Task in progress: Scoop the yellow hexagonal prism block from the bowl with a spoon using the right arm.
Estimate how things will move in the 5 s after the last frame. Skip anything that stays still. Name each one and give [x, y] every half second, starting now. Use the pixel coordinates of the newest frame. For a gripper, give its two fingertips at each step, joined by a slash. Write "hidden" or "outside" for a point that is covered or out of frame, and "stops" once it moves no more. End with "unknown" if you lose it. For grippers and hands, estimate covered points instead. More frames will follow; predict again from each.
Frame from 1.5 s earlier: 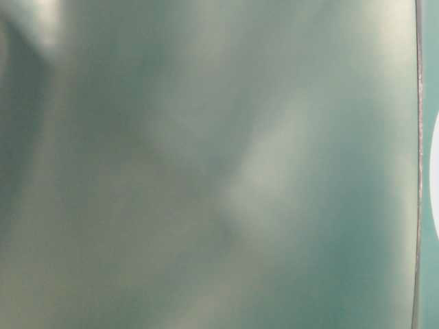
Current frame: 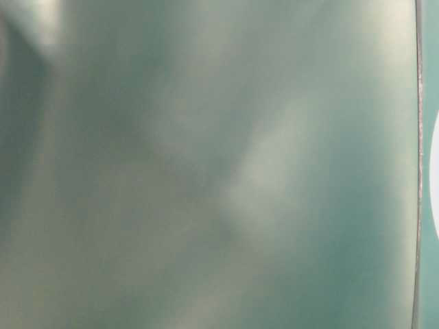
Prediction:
red plastic spoon: hidden hidden hidden hidden hidden hidden hidden [402, 63] [408, 65] [415, 67] [422, 69]
black robot gripper: outside outside outside outside outside outside outside [377, 25]/[383, 21] [395, 45]/[399, 41] [417, 70]/[419, 65] [438, 94]/[438, 89]

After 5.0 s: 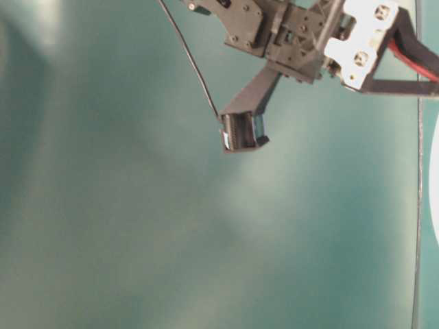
red plastic spoon: [422, 69] hidden hidden hidden hidden hidden hidden hidden [282, 151] [266, 151] [260, 154]
yellow hexagonal prism block: hidden hidden hidden hidden hidden hidden hidden hidden [274, 183] [258, 183] [252, 186]
black robot gripper: [438, 94]/[438, 89] [438, 126]/[438, 122] [438, 152]/[438, 147] [438, 168]/[438, 163] [438, 170]/[438, 165] [438, 165]/[438, 160] [390, 149]/[392, 145] [328, 132]/[333, 128] [268, 116]/[276, 112] [253, 116]/[261, 113] [248, 119]/[257, 116]

